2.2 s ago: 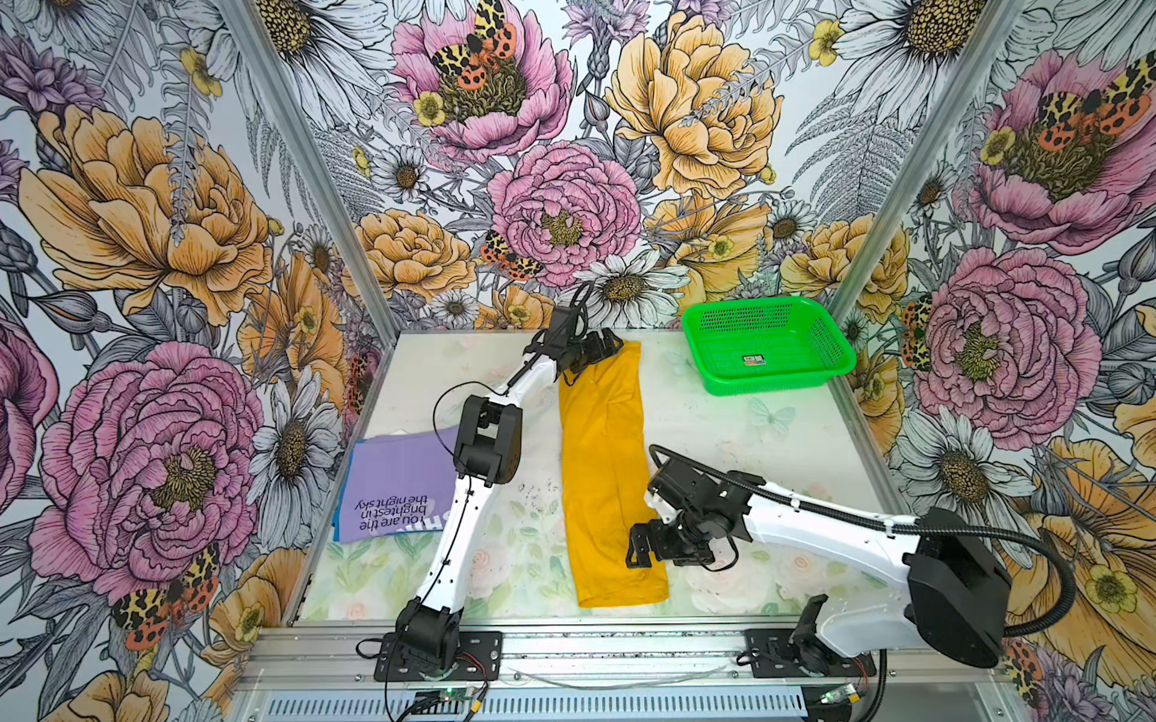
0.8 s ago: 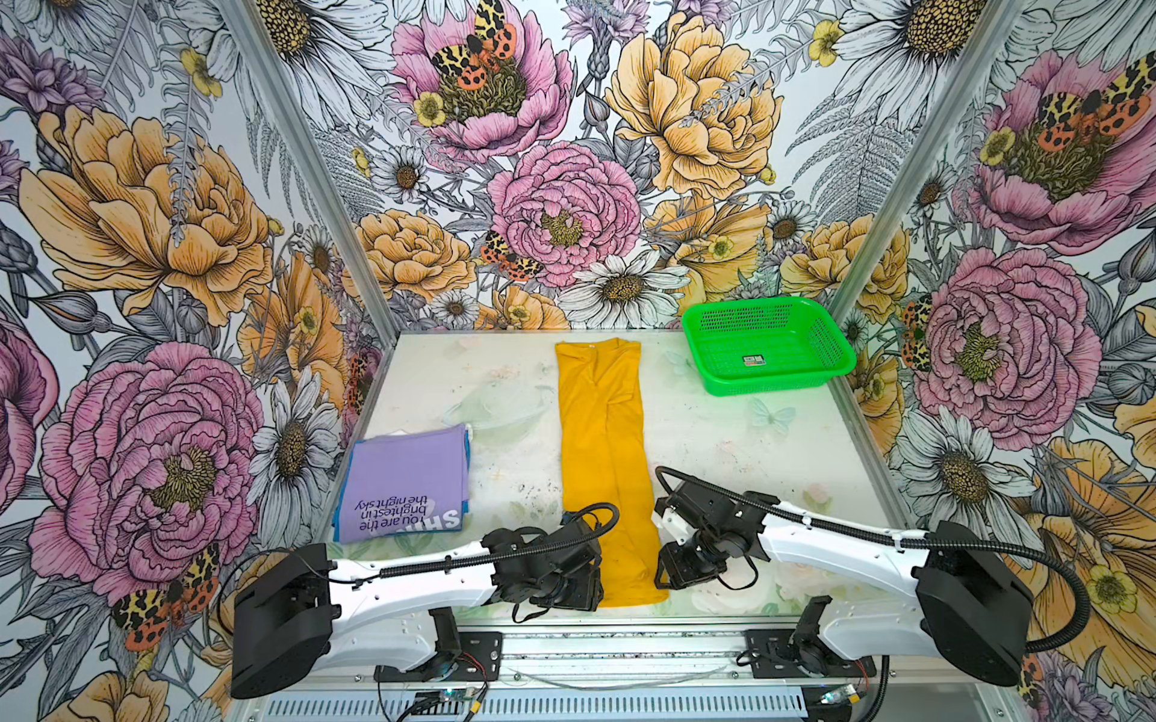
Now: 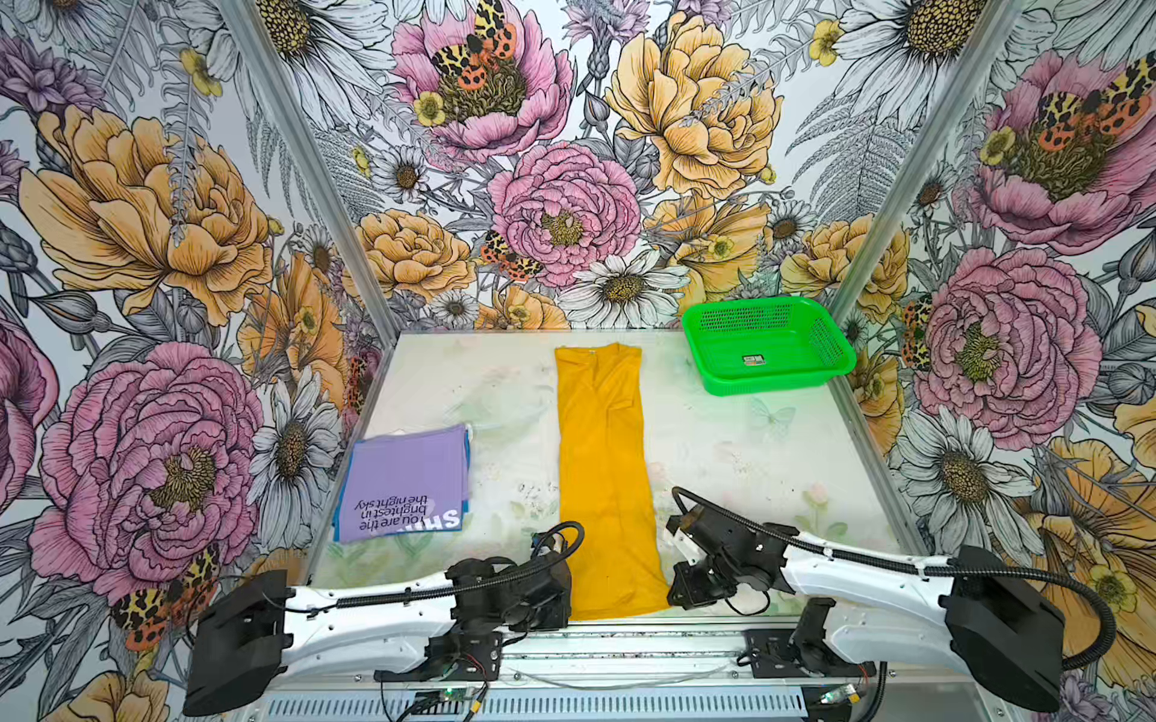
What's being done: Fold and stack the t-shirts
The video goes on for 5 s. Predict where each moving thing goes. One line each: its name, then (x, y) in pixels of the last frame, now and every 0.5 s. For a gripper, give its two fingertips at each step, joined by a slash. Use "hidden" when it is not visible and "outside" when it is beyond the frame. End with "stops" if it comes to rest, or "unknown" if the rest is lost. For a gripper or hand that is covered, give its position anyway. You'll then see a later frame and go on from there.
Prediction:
yellow t-shirt: (605, 484) (603, 471) (601, 439) (601, 428) (601, 424) (601, 424) (601, 424) (601, 424) (601, 425) (604, 444) (605, 492)
robot's left gripper: (566, 612)/(568, 612) (569, 576)/(570, 576) (570, 479)/(571, 478) (570, 438)/(571, 437) (549, 429)/(582, 415) (556, 471)/(586, 459) (575, 511)/(576, 510) (550, 537)/(565, 531) (559, 501)/(577, 494) (570, 515)/(571, 514) (562, 558)/(564, 558)
robot's right gripper: (670, 600)/(671, 600) (656, 575)/(657, 575) (641, 470)/(642, 471) (642, 434)/(643, 434) (638, 400)/(664, 418) (639, 457)/(661, 465) (651, 511)/(652, 511) (654, 526)/(668, 527) (645, 489)/(658, 491) (653, 513)/(654, 513) (655, 579)/(656, 579)

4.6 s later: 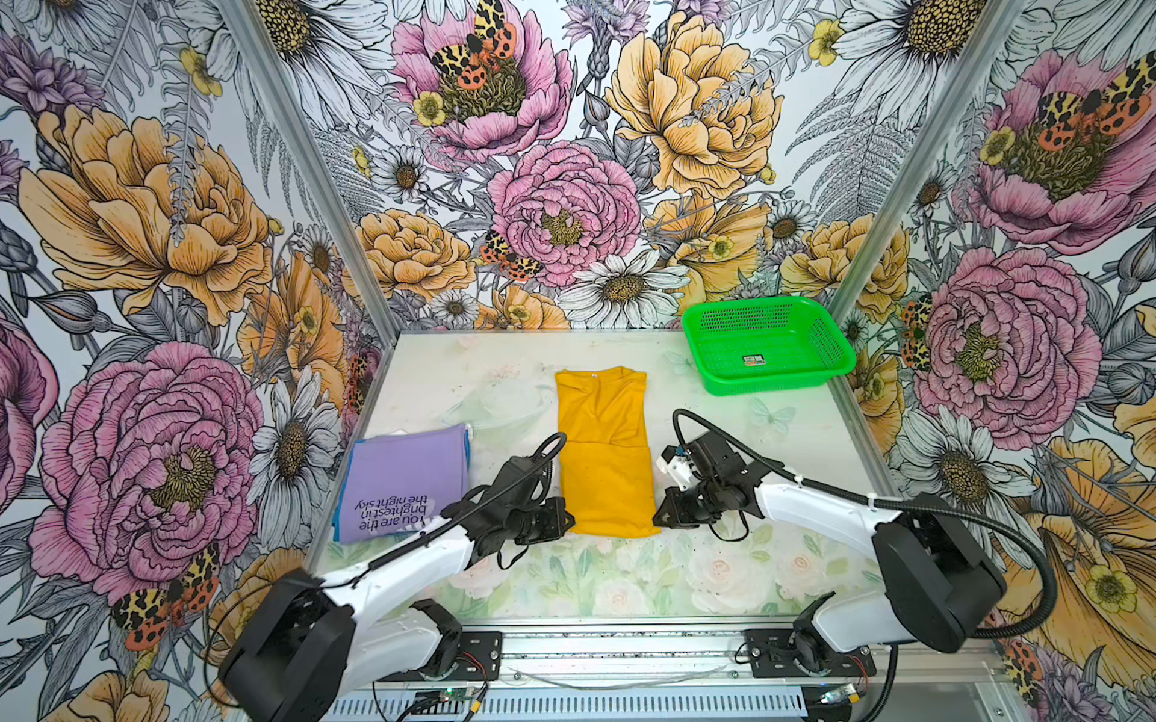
yellow t-shirt: (605, 453) (605, 501) (607, 501) (605, 485) (610, 475) stops
robot's left gripper: (571, 522)/(572, 522) (562, 559)/(563, 559) (562, 501)/(563, 500) (568, 443)/(569, 442) (566, 426)/(588, 413) (563, 432)/(590, 415) (562, 434)/(584, 424) (576, 430)/(578, 430) (571, 424)/(591, 416) (578, 430)/(608, 418) (576, 484)/(605, 468)
robot's right gripper: (654, 523)/(655, 523) (658, 578)/(658, 578) (656, 491)/(656, 492) (651, 440)/(651, 440) (649, 418)/(661, 424) (641, 424)/(661, 429) (645, 437)/(658, 439) (652, 433)/(653, 433) (654, 428)/(667, 430) (618, 438)/(635, 440) (621, 430)/(643, 432)

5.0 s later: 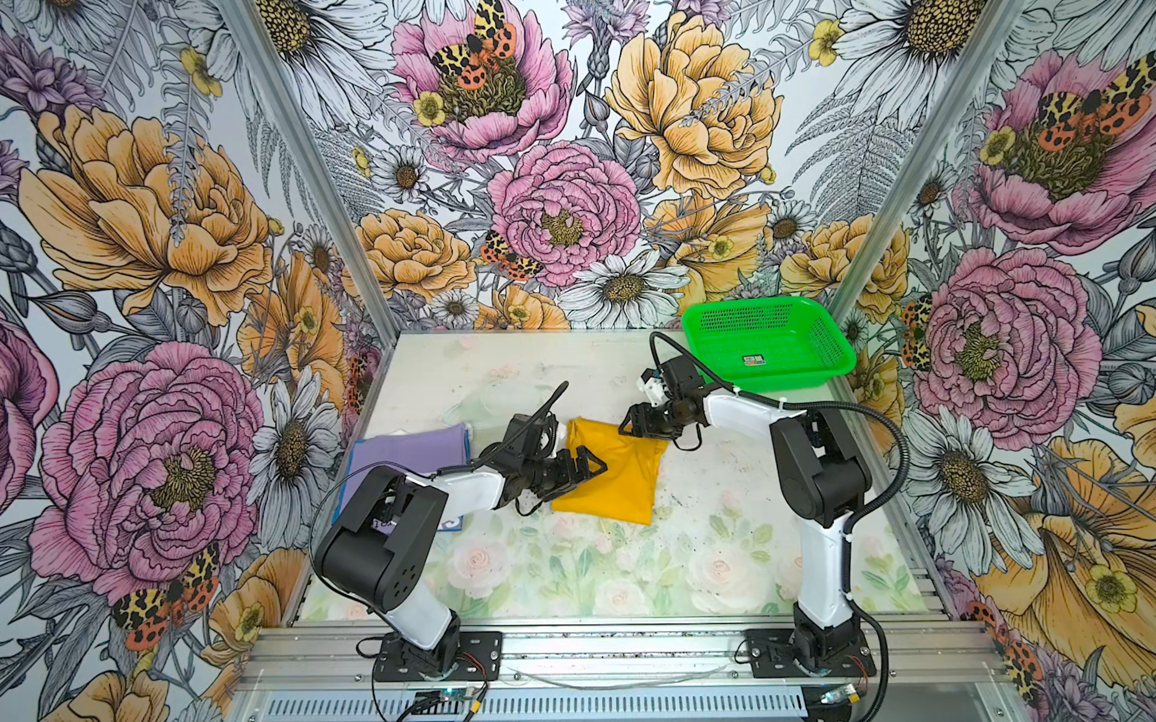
yellow t-shirt: (609, 471) (607, 472) (607, 473) (607, 473) (607, 473) (609, 474) (615, 476) (620, 472) (552, 462) (455, 446) (415, 454)
robot's left gripper: (576, 484)/(605, 468) (598, 415)/(623, 399) (591, 416)/(613, 398) (569, 408)/(598, 395) (559, 465)/(594, 453) (566, 483)/(605, 474) (594, 481)/(632, 472) (616, 477)/(619, 477) (539, 472)/(545, 473) (449, 449)/(456, 448) (409, 463)/(417, 462)
robot's right gripper: (621, 430)/(643, 432) (612, 486)/(639, 476) (609, 523)/(635, 514) (635, 493)/(668, 494) (651, 456)/(691, 454) (650, 476)/(690, 462) (641, 480)/(680, 467) (636, 482)/(674, 472) (667, 455)/(707, 452) (665, 458)/(705, 453) (655, 461)/(692, 454)

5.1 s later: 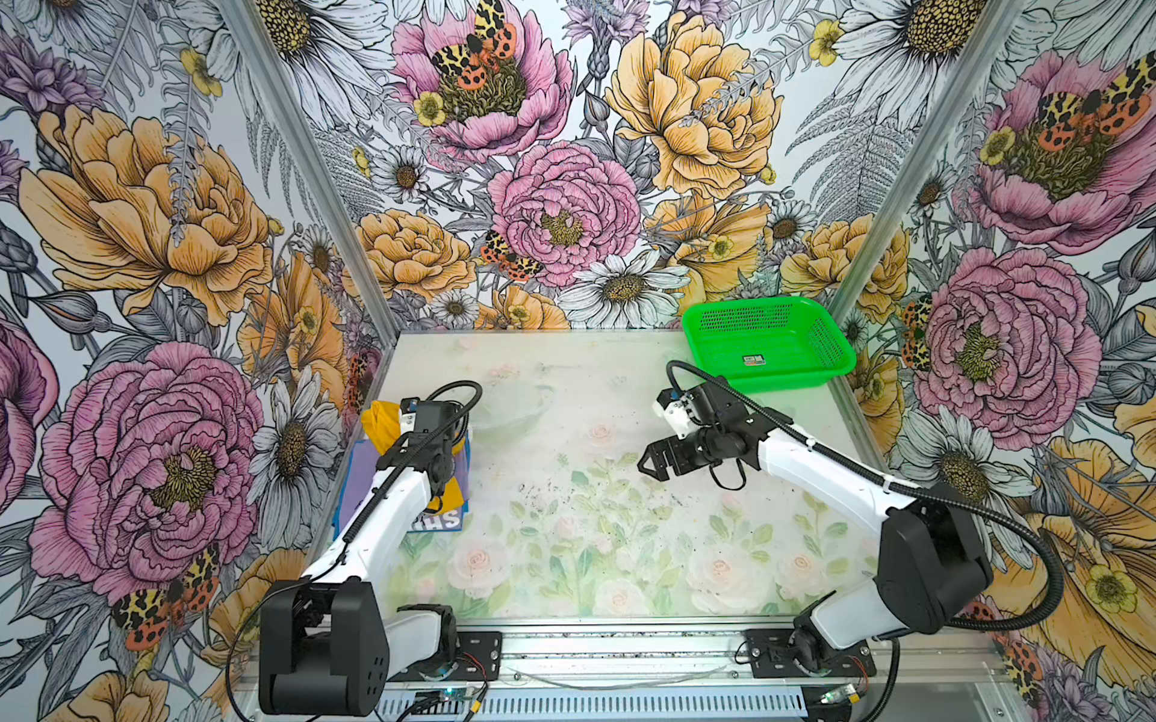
yellow t-shirt: (410, 457) (403, 470) (402, 479) stops
robot's left gripper: (404, 464)/(411, 463) (357, 471)/(409, 456) (381, 459)/(420, 441) (436, 476)/(461, 466) (406, 450)/(441, 436) (425, 435)/(447, 428) (428, 435)/(438, 431) (432, 427)/(433, 427) (438, 428)/(445, 425) (380, 405)/(422, 379) (337, 513)/(374, 467)
robot's right gripper: (639, 468)/(673, 455) (581, 510)/(596, 472) (574, 516)/(590, 478) (575, 509)/(593, 472) (520, 515)/(533, 488) (445, 500)/(454, 484) (432, 504)/(439, 495) (443, 513)/(444, 512) (445, 521)/(447, 517) (487, 510)/(506, 482) (538, 462)/(558, 436)

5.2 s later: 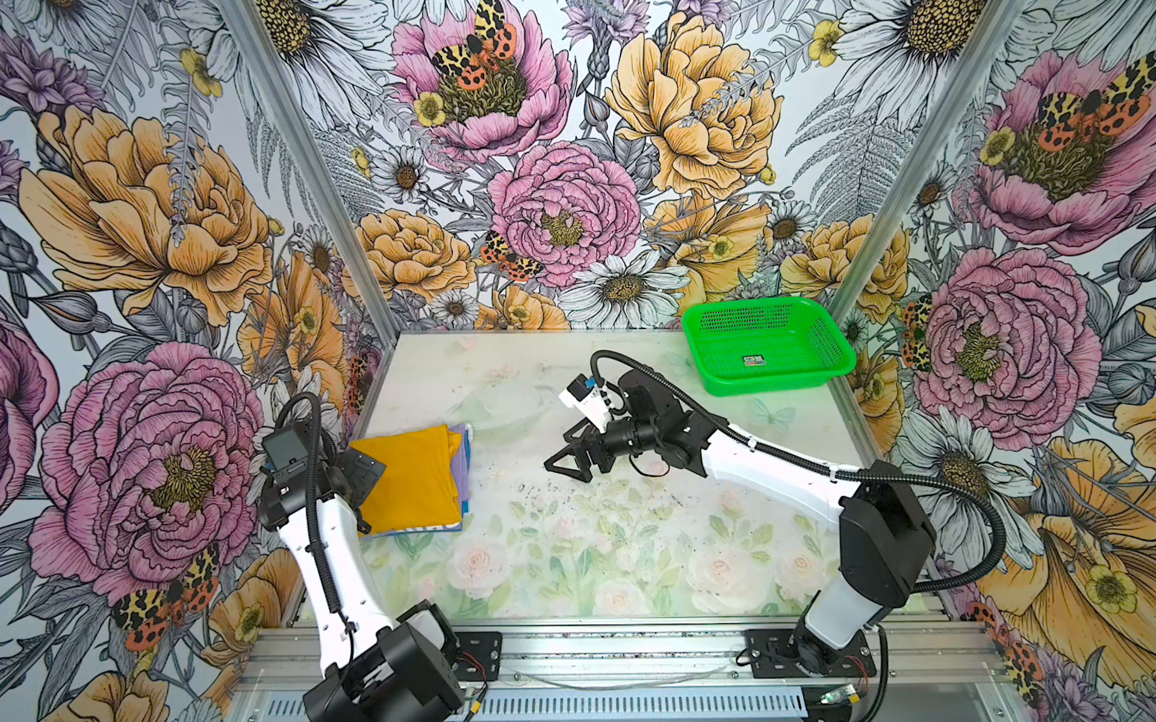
robot's left gripper: (336, 522)/(369, 472) (380, 490)/(406, 445) (367, 532)/(388, 484) (346, 467)/(377, 424) (375, 466)/(403, 428) (360, 423)/(392, 386) (390, 449)/(436, 426) (402, 451)/(448, 434) (414, 438)/(463, 425) (388, 461)/(437, 440) (407, 445)/(454, 430)
robot's right gripper: (547, 463)/(565, 438) (557, 465)/(574, 441) (564, 473)/(582, 450) (568, 475)/(587, 452) (565, 471)/(586, 449) (568, 474)/(589, 450) (631, 437)/(670, 410) (738, 434)/(783, 426) (752, 415)/(800, 416) (760, 411)/(807, 416) (763, 417)/(810, 425)

